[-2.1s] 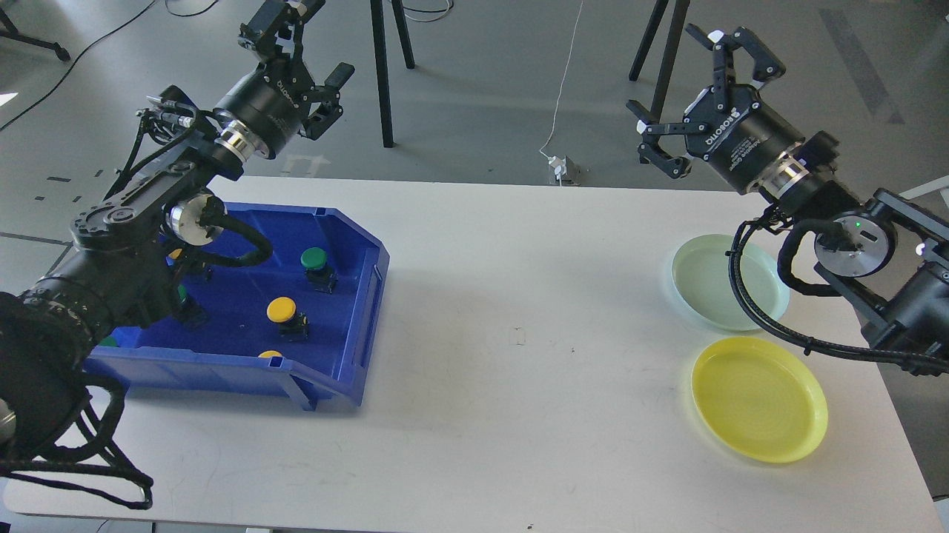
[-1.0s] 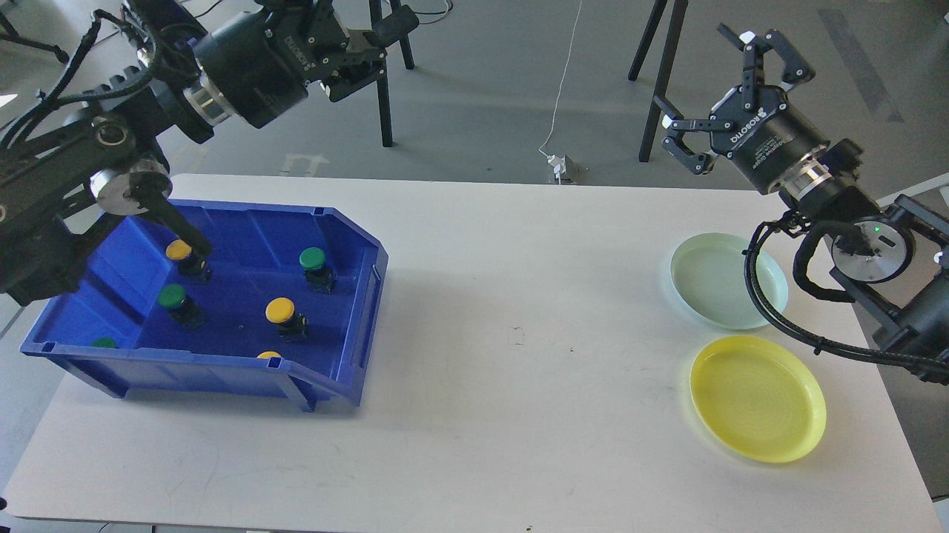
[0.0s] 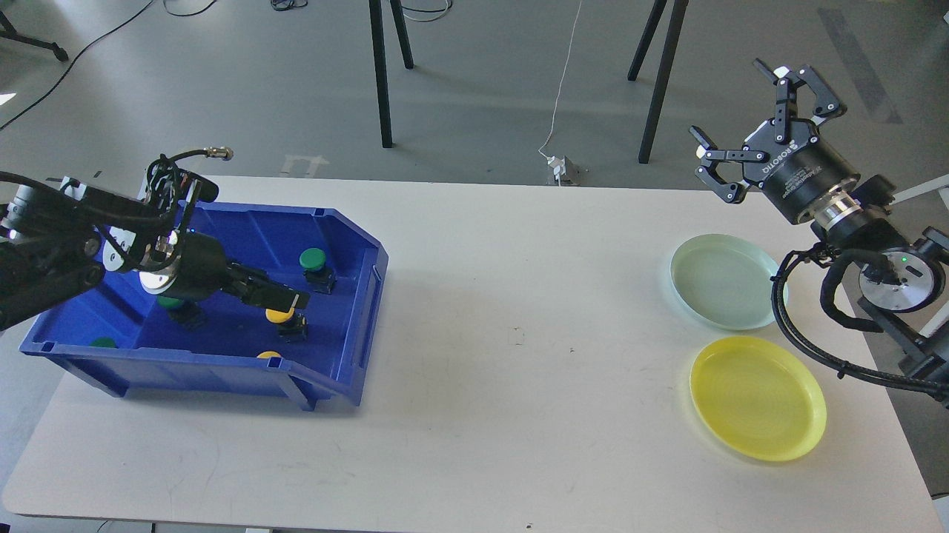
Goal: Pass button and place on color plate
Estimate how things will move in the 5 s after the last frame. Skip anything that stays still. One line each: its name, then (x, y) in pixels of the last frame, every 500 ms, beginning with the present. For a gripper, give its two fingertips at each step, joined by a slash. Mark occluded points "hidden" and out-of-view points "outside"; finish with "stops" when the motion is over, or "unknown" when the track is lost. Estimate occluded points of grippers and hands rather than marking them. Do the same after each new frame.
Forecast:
yellow push button: (288, 318) (288, 318) (288, 318) (291, 319) (295, 321) (294, 314) (277, 246) (366, 140) (503, 193) (504, 176) (502, 177)
robot's left gripper: (295, 299)/(252, 280) (294, 311)/(250, 295) (301, 314)/(258, 299) (304, 323)/(265, 310) (301, 322)/(275, 313) (289, 316)/(285, 315) (241, 233)/(236, 232) (345, 125)/(343, 127) (488, 186)/(486, 189) (485, 169)/(483, 172) (480, 170)/(479, 173)
robot's right gripper: (755, 63)/(696, 123) (754, 73)/(696, 132) (755, 79)/(697, 138) (759, 85)/(700, 143) (758, 93)/(700, 150) (758, 96)/(701, 152) (765, 97)/(707, 153) (772, 78)/(710, 136) (661, 139)/(625, 206) (550, 149)/(516, 218) (553, 130)/(509, 198)

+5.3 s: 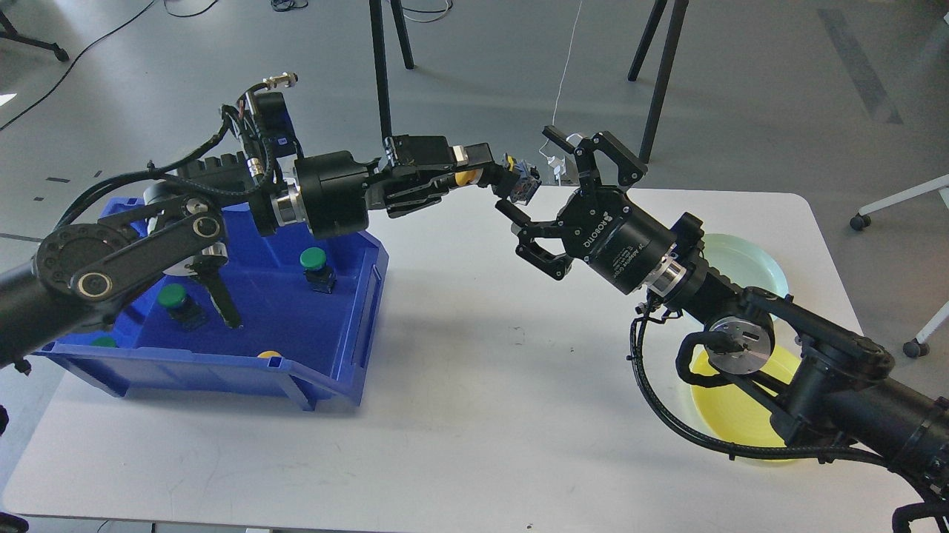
yellow push button: (501, 178) (501, 177) (501, 173) (502, 171) (561, 169) (640, 168) (777, 310) (810, 391) (789, 399) stops
robot's left gripper: (481, 170)/(479, 174) (482, 168)/(480, 172) (482, 168)/(481, 171) (482, 168)/(481, 172) (474, 138)/(466, 173) (468, 129)/(461, 168) (464, 128)/(456, 167) (464, 128)/(457, 168) (438, 120)/(431, 163) (267, 135)/(237, 155) (225, 243)/(176, 226)
robot's right gripper: (544, 131)/(501, 198) (528, 138)/(497, 187) (521, 143)/(500, 178) (515, 149)/(503, 170) (511, 158)/(510, 158) (607, 154)/(607, 155) (805, 324)/(804, 325) (822, 397)/(804, 409) (843, 378)/(785, 416) (828, 211)/(763, 256) (797, 102)/(733, 160)

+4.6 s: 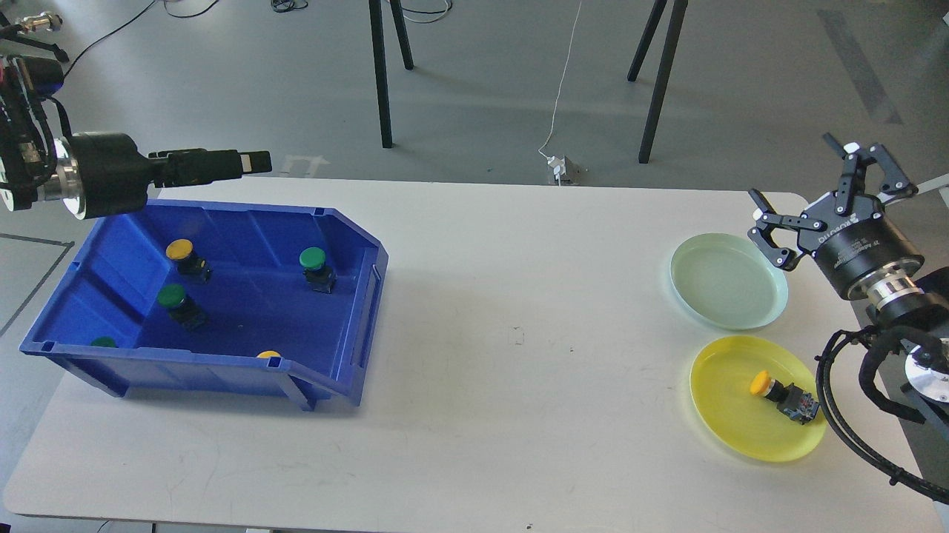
green push button: (182, 306) (182, 306) (182, 306) (182, 306) (182, 306) (183, 306) (188, 306) (195, 306) (197, 296) (275, 239) (398, 177)
robot's left gripper: (258, 167)/(219, 172) (219, 271)/(170, 254) (207, 295)/(156, 282) (195, 297)/(142, 287) (196, 299)/(143, 290) (202, 310)/(151, 302) (200, 309)/(162, 304) (187, 308)/(181, 307) (189, 298)/(183, 297) (213, 195)/(208, 195) (410, 137)/(406, 140)
robot's right gripper: (826, 130)/(756, 183) (798, 112)/(734, 169) (801, 109)/(735, 166) (798, 120)/(733, 176) (800, 122)/(735, 178) (804, 127)/(737, 182) (803, 130)/(737, 185) (804, 130)/(738, 186) (804, 133)/(738, 188) (791, 140)/(730, 195) (611, 139)/(582, 203)

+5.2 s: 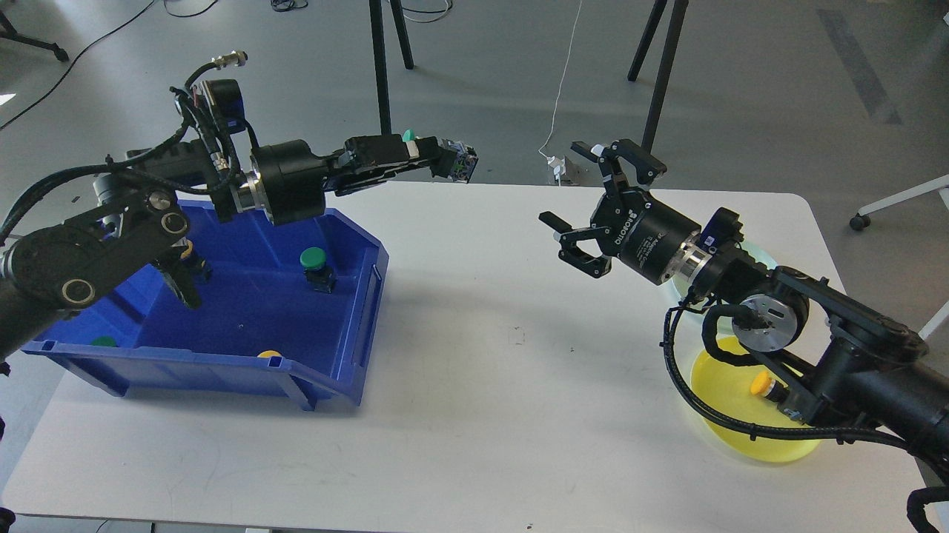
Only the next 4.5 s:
green push button: (440, 155) (449, 164) (448, 164) (446, 164) (443, 163) (442, 161) (494, 153) (641, 156) (748, 234) (756, 265)
robot's left gripper: (429, 160)/(427, 162) (435, 166)/(432, 169) (434, 166)/(431, 169) (431, 166)/(428, 169) (431, 165)/(427, 169) (429, 164)/(425, 167) (420, 136)/(404, 166) (415, 130)/(400, 162) stops
robot's right gripper: (569, 145)/(540, 210) (482, 140)/(453, 209) (475, 139)/(445, 205) (456, 132)/(431, 188) (458, 141)/(441, 177) (447, 158)/(447, 159) (461, 148)/(461, 149) (664, 155)/(664, 156) (769, 255)/(766, 257) (796, 244)/(751, 284)

